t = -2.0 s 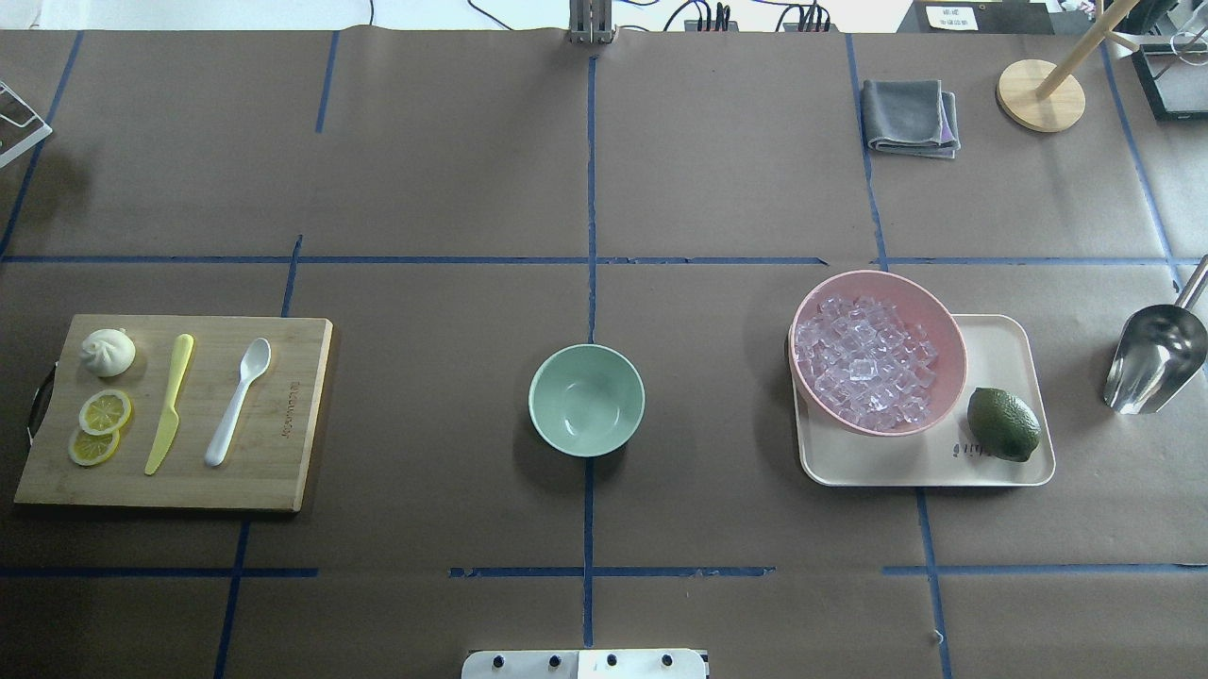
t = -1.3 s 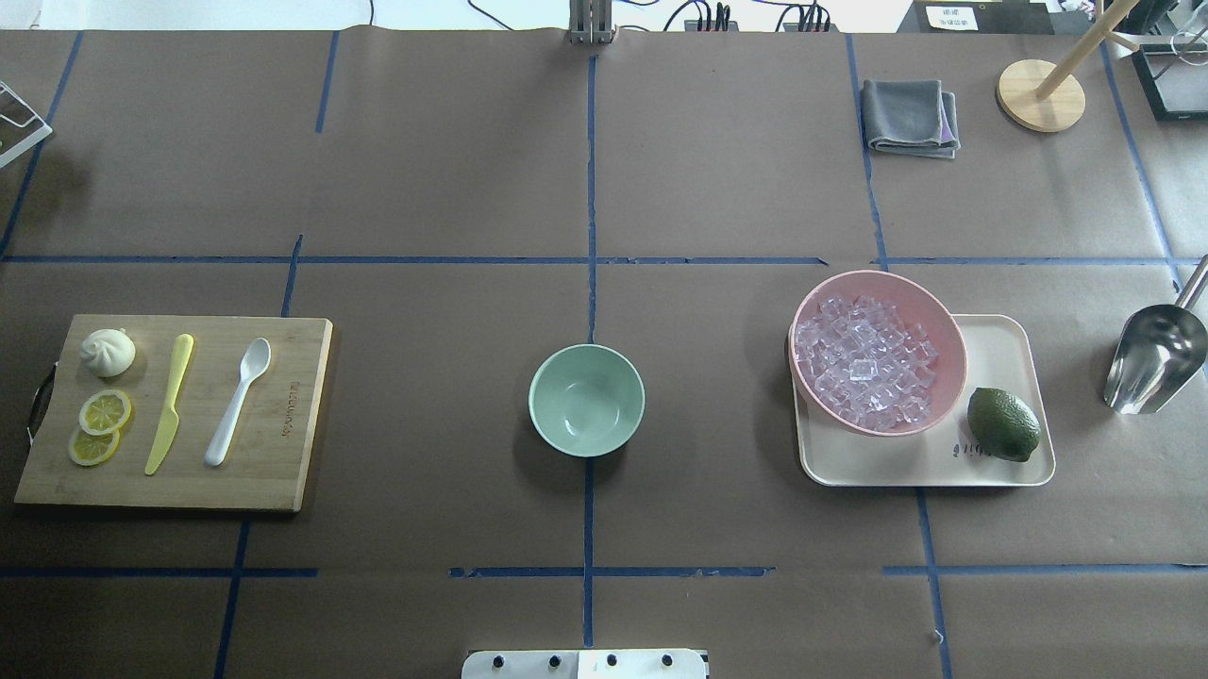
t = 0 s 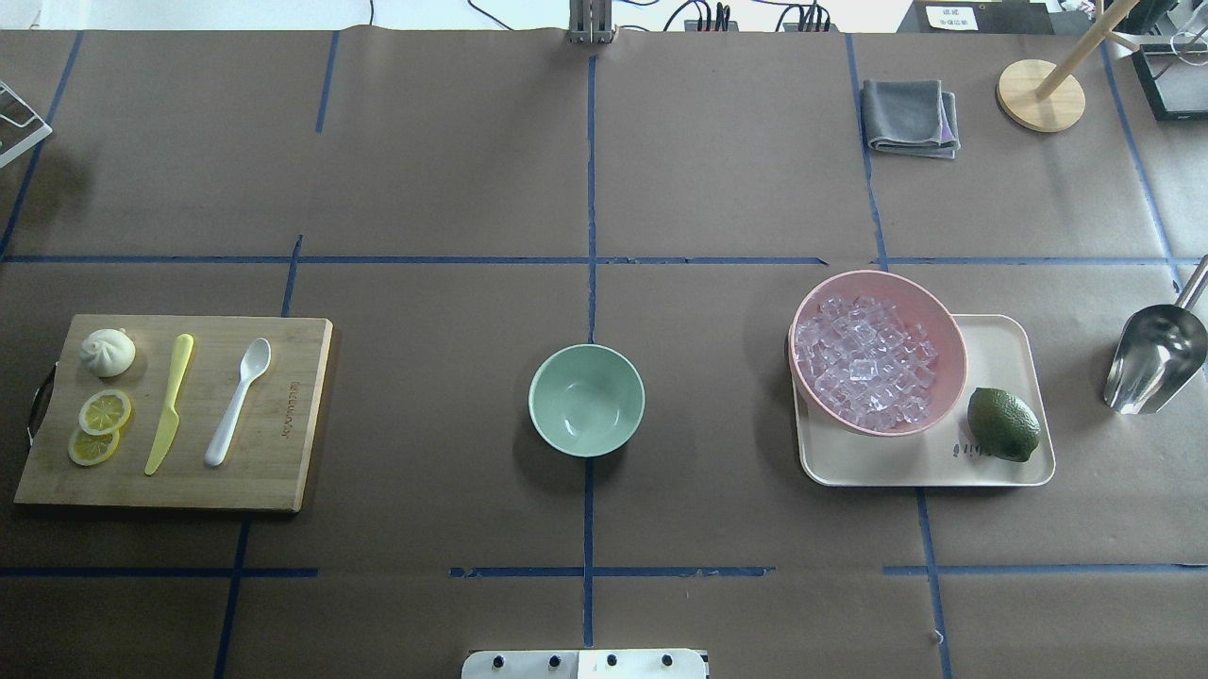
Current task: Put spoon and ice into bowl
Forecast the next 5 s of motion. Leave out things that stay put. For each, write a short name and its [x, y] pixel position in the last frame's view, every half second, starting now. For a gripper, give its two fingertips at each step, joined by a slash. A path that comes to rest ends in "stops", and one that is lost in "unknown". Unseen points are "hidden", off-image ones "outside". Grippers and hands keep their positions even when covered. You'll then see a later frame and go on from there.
white plastic spoon: [240, 398] [240, 398] [240, 398] [240, 398] [240, 398] [240, 398] [240, 398] [240, 398] [241, 397] [289, 384] [416, 391]
robot's left gripper: outside outside/[43, 290] [97, 323]/[169, 322] [166, 365]/[237, 368] [207, 388]/[271, 391] [209, 394]/[265, 396] [217, 394]/[265, 396] [230, 396]/[253, 397] [236, 398]/[247, 398] [277, 376]/[290, 376] [441, 399]/[454, 397]

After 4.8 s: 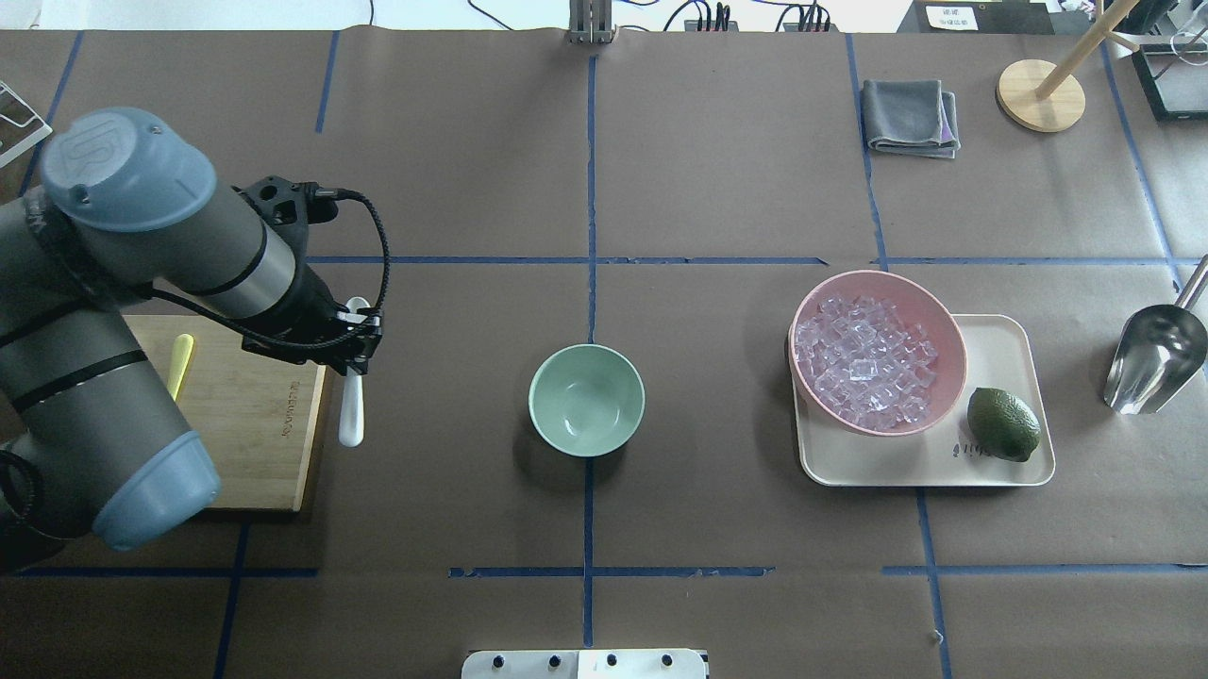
white plastic spoon: [353, 372] [483, 412] [579, 439] [588, 430] [585, 421] stops
robot's left gripper: [352, 369]/[365, 368] [522, 426]/[535, 425] [579, 429]/[591, 428] [580, 428]/[603, 426] [541, 399]/[614, 389] [448, 349]/[528, 345] [317, 310]/[403, 317] [294, 302]/[381, 310] [285, 303]/[372, 311] stops
robot's right gripper: outside outside [1170, 214]/outside [1109, 217]/[1178, 231] [1031, 225]/[1102, 238] [903, 264]/[978, 271] [836, 325]/[911, 330] [828, 356]/[900, 359] [826, 368]/[892, 370] [839, 371]/[873, 372] [840, 368]/[862, 368]

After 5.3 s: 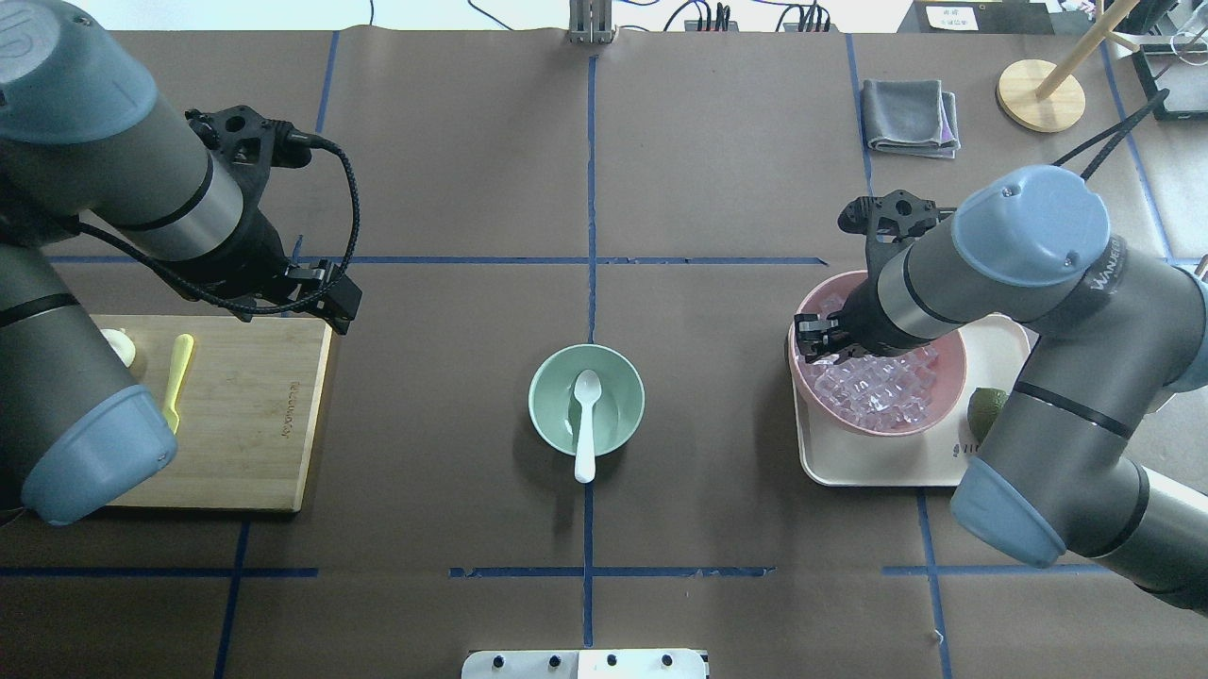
clear ice cube: [825, 353] [703, 361] [610, 381] [592, 394] [595, 404] stops
robot's left gripper: [254, 312]/[341, 324] [137, 302]/[221, 329] [44, 301]/[134, 325] outside/[66, 341] outside/[13, 336] outside outside outside outside stops
robot's right gripper: [807, 356]/[829, 356] [671, 361]/[694, 361] [587, 372]/[610, 372] [569, 372]/[614, 371] [573, 339]/[652, 338] [756, 264]/[835, 254] [1017, 208]/[1092, 190] [1200, 218]/outside outside outside outside

